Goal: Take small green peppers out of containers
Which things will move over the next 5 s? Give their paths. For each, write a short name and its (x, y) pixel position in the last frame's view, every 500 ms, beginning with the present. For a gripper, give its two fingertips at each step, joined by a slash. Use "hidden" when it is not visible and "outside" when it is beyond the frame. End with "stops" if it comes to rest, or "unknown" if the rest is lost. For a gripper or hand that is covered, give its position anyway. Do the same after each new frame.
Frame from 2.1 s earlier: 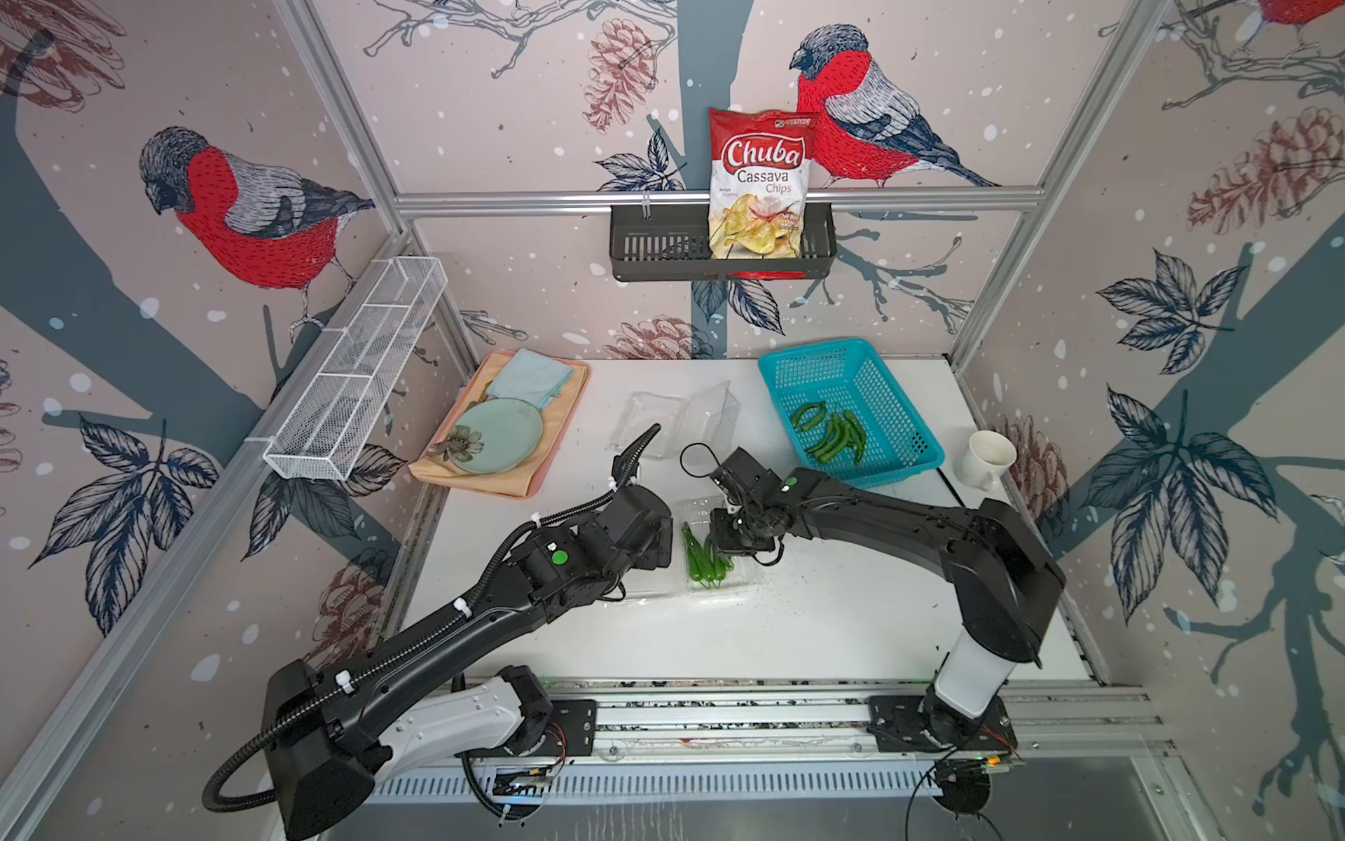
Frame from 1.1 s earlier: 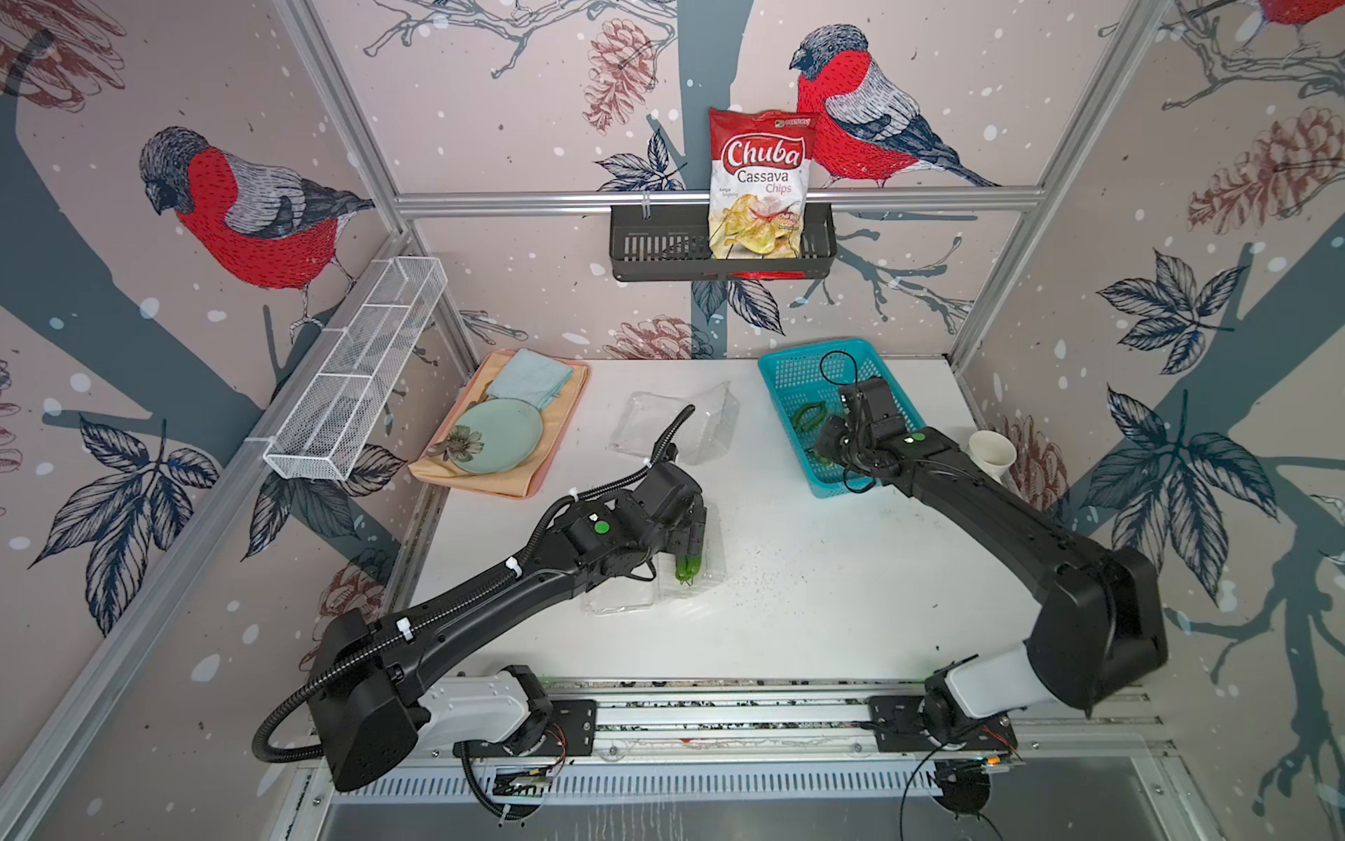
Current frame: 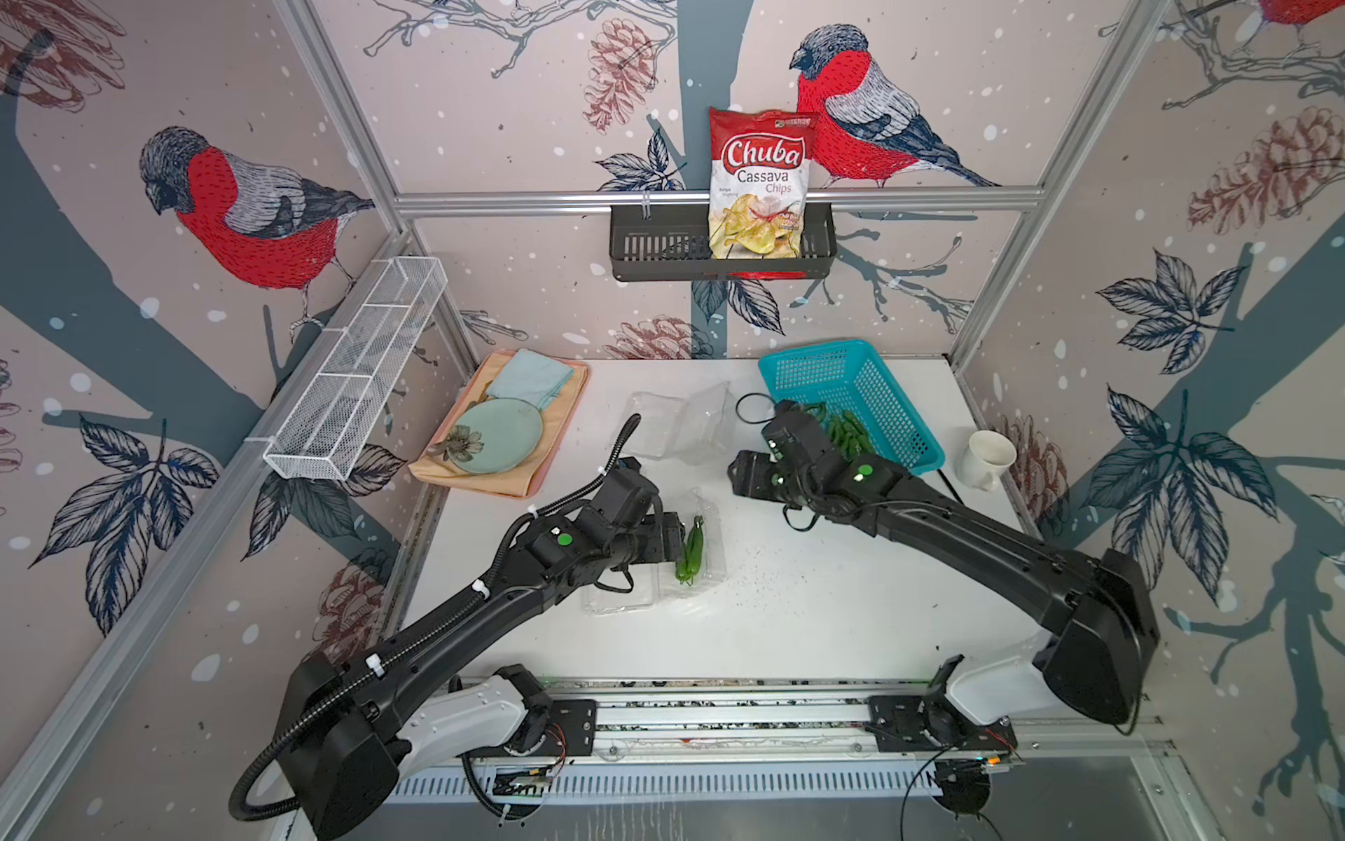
robot's left gripper: (635, 535)/(681, 532) (598, 547)/(639, 533) (608, 559)/(645, 548) (637, 568)/(671, 564) (648, 566)/(682, 564) (657, 563)/(688, 562) stops
robot's right gripper: (729, 470)/(766, 476) (665, 551)/(700, 550) (700, 564)/(729, 567) (698, 564)/(723, 566) (699, 560)/(708, 561) stops

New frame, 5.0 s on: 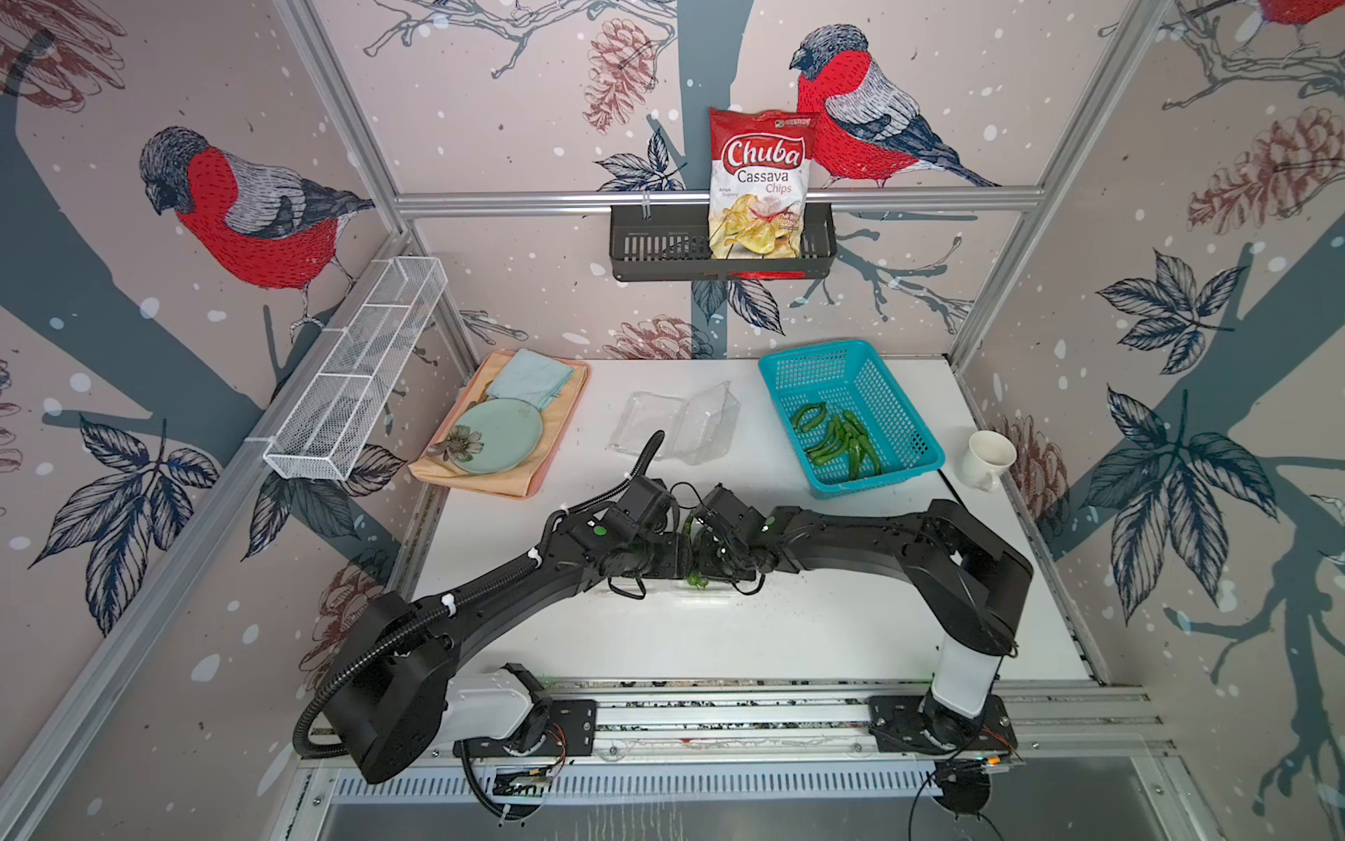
small green pepper: (691, 549) (697, 549) (700, 546) (701, 541) (701, 540) (700, 543) (700, 546) (699, 547) (703, 522) (723, 476) (787, 457)
robot's left gripper: (658, 560)/(694, 561) (661, 559)/(698, 560) (668, 564)/(700, 565) (671, 558)/(700, 560) (670, 551)/(698, 554) (675, 534)/(709, 537) (691, 527)/(719, 530) (699, 527)/(713, 530) (711, 504)/(714, 505) (732, 444)/(736, 445) (822, 402)/(825, 403)
robot's right gripper: (697, 569)/(705, 570) (699, 564)/(706, 565) (698, 558)/(705, 559) (702, 550)/(709, 551) (705, 524)/(712, 525) (715, 513)/(732, 516) (731, 543)/(743, 545) (735, 546)/(745, 548) (735, 543)/(747, 546) (760, 489)/(787, 502) (843, 508)/(866, 530)

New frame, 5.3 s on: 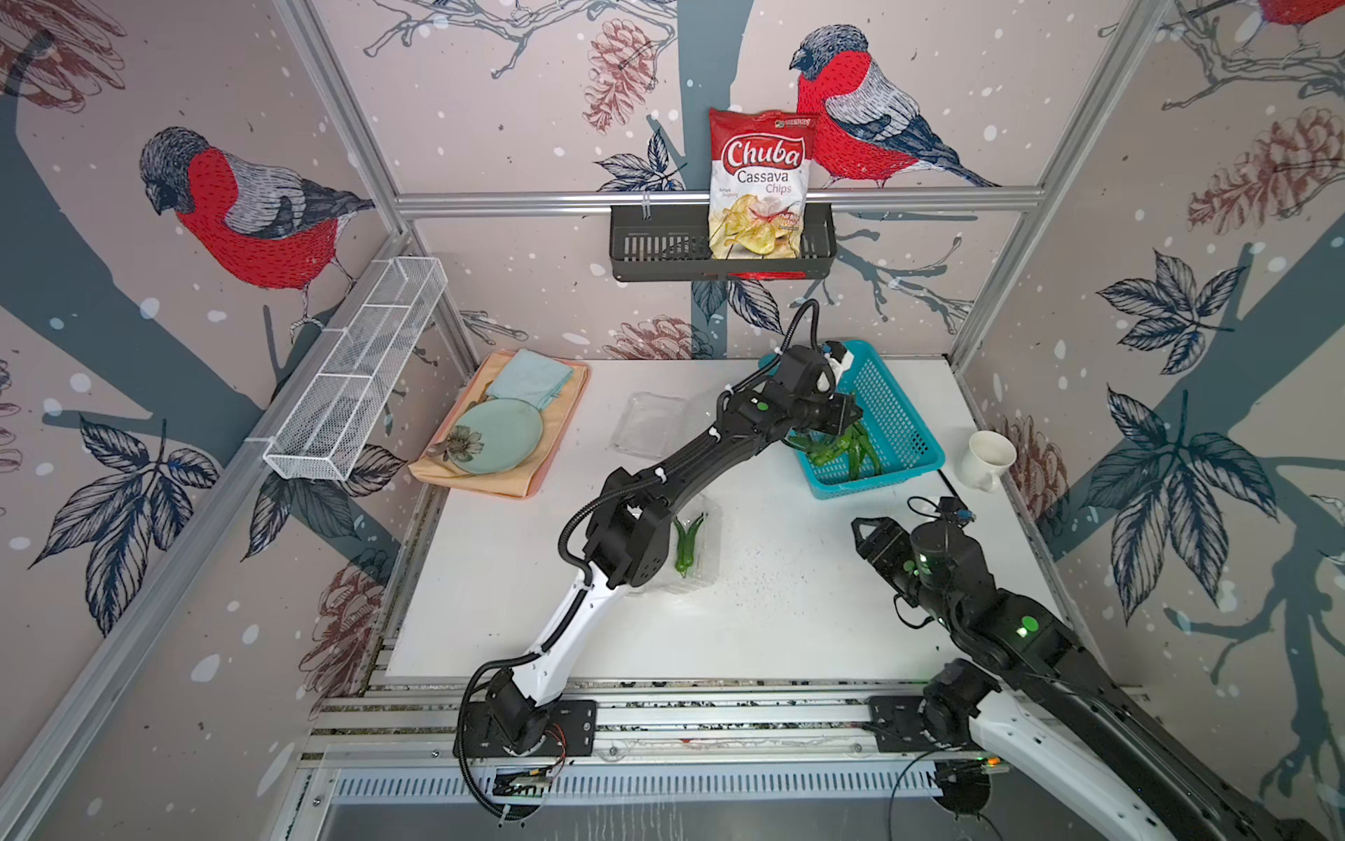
small green pepper: (685, 542) (685, 542) (685, 542) (686, 543) (692, 549) (696, 551) (700, 553) (700, 527) (765, 486) (827, 449) (828, 450)
clear plastic clamshell container: (652, 547) (652, 547) (652, 547) (653, 547) (666, 547) (670, 547) (673, 552) (681, 545) stops
robot's left gripper: (859, 413)/(861, 413) (835, 429)/(870, 437) (743, 399)/(793, 400) (588, 515)/(632, 497) (601, 545)/(641, 526) (613, 546)/(652, 529) (635, 552)/(672, 541) (642, 564)/(673, 555) (645, 559)/(676, 551) (639, 535)/(686, 524) (619, 507)/(670, 502)
robot's right gripper: (854, 522)/(878, 545) (853, 527)/(878, 550) (769, 519)/(804, 528) (653, 521)/(688, 520) (687, 548)/(716, 550) (687, 551)/(704, 552) (696, 549)/(703, 551) (703, 512)/(710, 514) (750, 450)/(756, 454) (845, 423)/(851, 426) (830, 411)/(873, 429)

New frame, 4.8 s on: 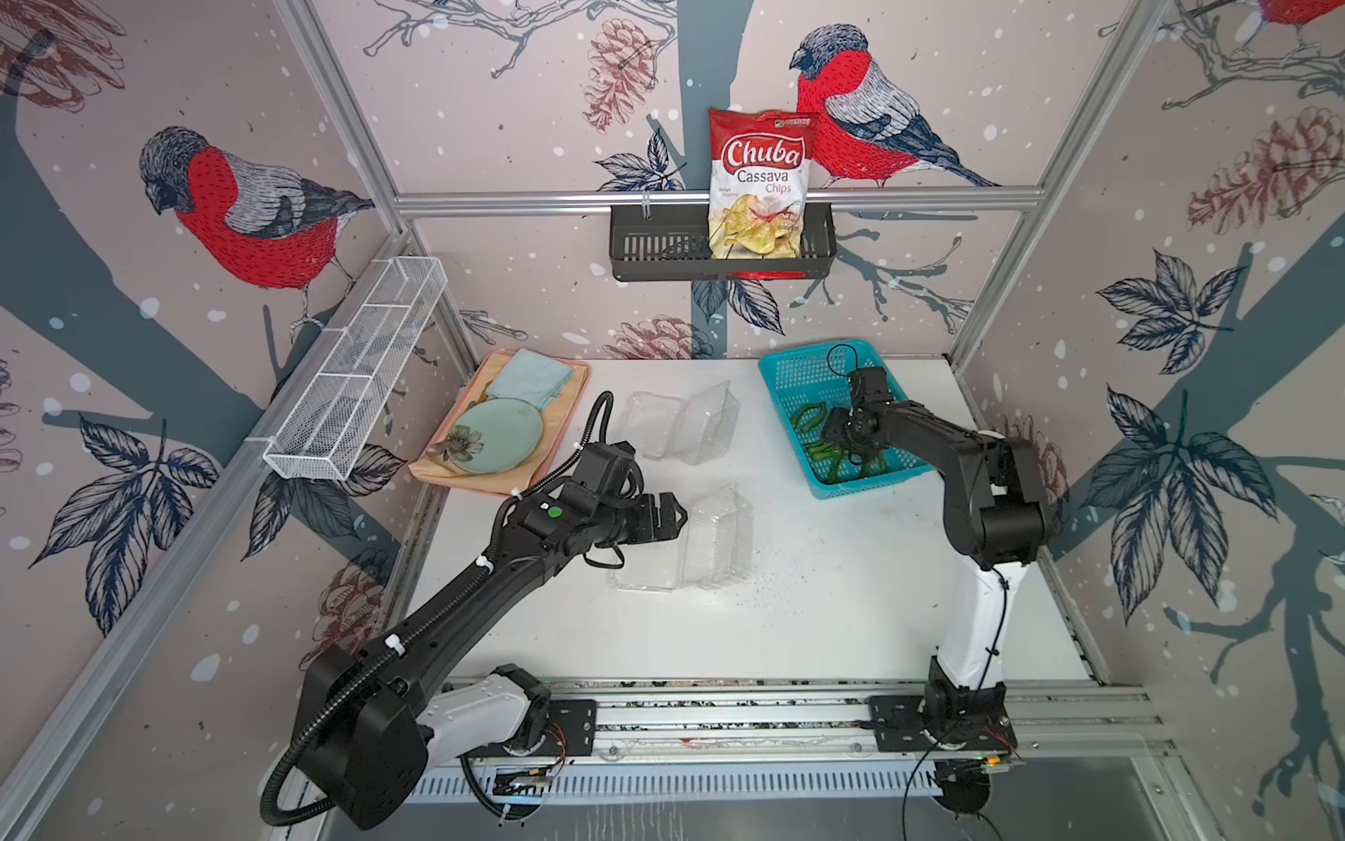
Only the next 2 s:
robot's left gripper: (635, 524)/(684, 517) (552, 496)/(607, 489) (522, 518)/(575, 515) (523, 473)/(576, 470) (526, 473)/(578, 470)
robot's right gripper: (826, 431)/(854, 443) (836, 421)/(884, 436) (899, 482)/(949, 504) (898, 455)/(949, 471) (902, 459)/(954, 474)

